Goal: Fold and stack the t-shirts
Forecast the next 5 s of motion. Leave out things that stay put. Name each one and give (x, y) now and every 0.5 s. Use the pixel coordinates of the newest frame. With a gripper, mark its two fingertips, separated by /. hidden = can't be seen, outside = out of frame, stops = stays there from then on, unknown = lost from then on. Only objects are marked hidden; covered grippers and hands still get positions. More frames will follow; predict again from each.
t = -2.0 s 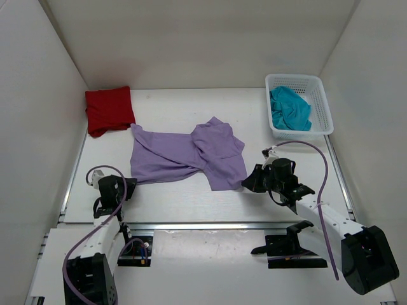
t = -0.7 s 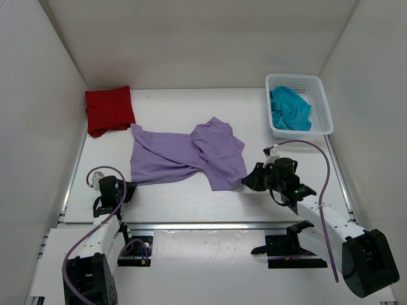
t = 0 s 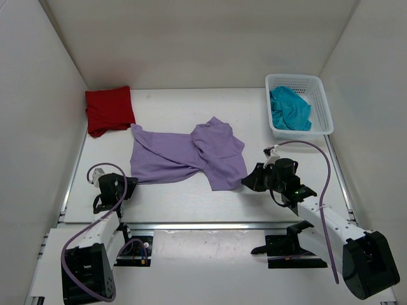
purple t-shirt: (191, 155) (192, 154) (199, 129) (227, 149) (206, 145) (203, 150) (201, 150) stops
robot's left gripper: (133, 183)/(135, 179) (134, 166)/(134, 166) (117, 91)/(117, 91) (121, 110)/(121, 110) (130, 133)/(130, 133) (113, 159)/(126, 147) (117, 160)/(124, 153) (118, 152)/(125, 143) (126, 154)/(128, 153) (140, 127)/(140, 127) (112, 142)/(125, 131)
robot's right gripper: (242, 181)/(243, 181) (244, 177)/(245, 177) (262, 94)/(264, 94) (299, 40)/(301, 40) (246, 73)/(249, 74) (228, 129)/(231, 129) (248, 182)/(260, 184) (262, 164)/(263, 164) (255, 158)/(259, 160) (250, 167)/(254, 169) (240, 183)/(242, 183)

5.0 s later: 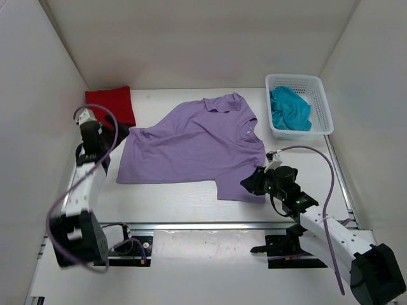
purple t-shirt: (199, 147) (199, 147) (199, 147) (199, 147) (199, 147) (200, 148) (201, 148) (201, 147) (197, 133) (193, 120) (223, 132)
robot's left gripper: (113, 140)/(126, 128) (125, 190)/(129, 182) (120, 192)/(122, 184) (118, 185)/(119, 178) (118, 181)/(118, 181) (117, 154)/(117, 154) (132, 152)/(132, 152) (137, 153)/(137, 153) (142, 145)/(142, 145) (95, 65)/(95, 65) (109, 66)/(109, 66)
robot's right gripper: (241, 182)/(243, 182) (235, 191)/(238, 191) (234, 194)/(236, 193) (234, 194)/(236, 194) (237, 192)/(240, 192) (252, 195)/(259, 196) (260, 199)/(269, 201) (258, 201)/(261, 202) (259, 174)/(260, 175) (295, 59)/(297, 59) (304, 5)/(306, 5)

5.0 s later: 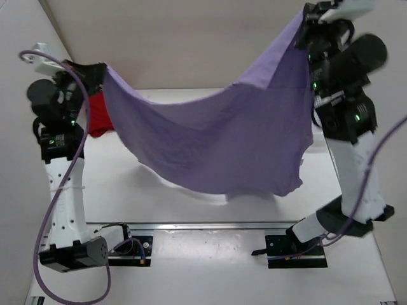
purple t-shirt: (223, 132) (216, 137) (209, 78) (202, 113) (203, 139) (205, 143) (204, 137) (203, 133) stops
robot's left gripper: (105, 63)/(105, 63) (146, 88)/(146, 88) (100, 33)/(100, 33) (121, 108)/(121, 108) (124, 150)/(124, 150) (128, 162)/(128, 162) (130, 146)/(130, 146) (128, 140)/(128, 140) (124, 139)/(129, 134) (123, 154)/(126, 151) (125, 159)/(127, 156)
robot's right gripper: (305, 5)/(308, 4) (262, 64)/(263, 64) outside (269, 110)/(271, 110) (264, 183)/(265, 183) (266, 192)/(267, 192) (266, 145)/(268, 146) (263, 121)/(264, 121) (262, 120)/(264, 120) (257, 119)/(258, 119) (243, 169)/(245, 169)

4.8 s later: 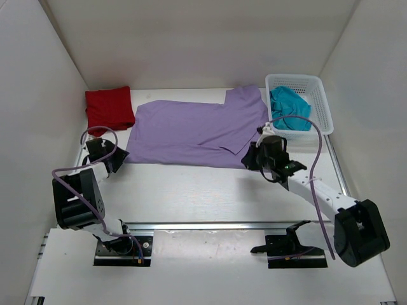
purple t-shirt: (203, 132) (203, 132) (203, 132) (203, 133) (203, 138) (203, 140) (202, 140) (199, 145) (198, 146) (198, 146) (201, 158)
robot's left gripper: (122, 161)/(128, 153) (127, 159)/(127, 159) (125, 158)/(125, 158) (124, 160)/(124, 160) (125, 179)/(125, 179) (127, 166)/(129, 162) (128, 159)/(128, 159) (124, 185)/(124, 182) (139, 166)/(142, 165) (169, 173)/(170, 172) (162, 191)/(163, 190)
robot's right gripper: (242, 160)/(244, 160) (253, 172)/(261, 173) (268, 172)/(274, 175) (271, 171)/(272, 172) (270, 184)/(271, 184) (260, 184)/(266, 187) (261, 181)/(267, 184) (257, 175)/(263, 177) (251, 170)/(252, 170) (243, 173)/(244, 173) (249, 195)/(250, 195)

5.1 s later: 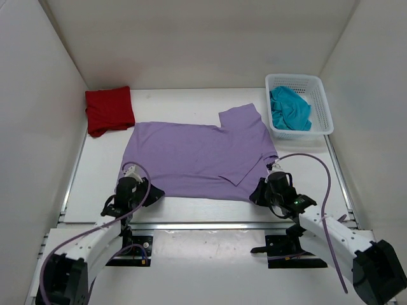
purple t-shirt: (201, 159) (201, 159) (201, 159) (201, 159) (201, 159) (201, 163) (201, 172) stops
robot's left gripper: (162, 193)/(163, 192) (153, 146)/(155, 144) (160, 158)/(163, 156) (159, 162)/(161, 160) (171, 166)/(173, 165) (178, 183)/(180, 183) (165, 178)/(169, 176) (138, 128)/(141, 125) (132, 136)/(137, 132) (131, 141)/(136, 138) (123, 131)/(130, 127)
robot's right gripper: (250, 197)/(251, 197) (237, 178)/(242, 178) (233, 183)/(238, 183) (231, 176)/(232, 176) (217, 152)/(221, 152) (225, 188)/(226, 188) (227, 195)/(232, 194) (227, 190)/(228, 189) (229, 190)/(231, 190) (227, 186)/(228, 186) (226, 186)/(228, 185)

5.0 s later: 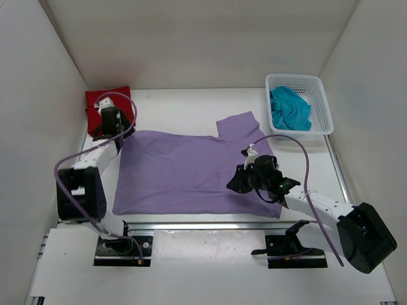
robot's left gripper: (123, 131)/(130, 127) (119, 143)/(134, 134) (126, 134)/(132, 130) (129, 135)/(132, 134) (131, 134)/(131, 134) (134, 133)/(134, 133) (134, 133)/(134, 133) (134, 133)/(134, 133) (133, 136)/(133, 136) (132, 133)/(132, 133) (124, 142)/(124, 142)
robot's right gripper: (226, 186)/(228, 185) (224, 177)/(225, 176) (224, 166)/(225, 166) (232, 156)/(233, 156) (241, 117)/(249, 118) (248, 109)/(255, 109) (250, 112)/(257, 112) (249, 113)/(252, 113) (246, 109)/(248, 109) (254, 123)/(256, 123) (261, 149)/(262, 149)

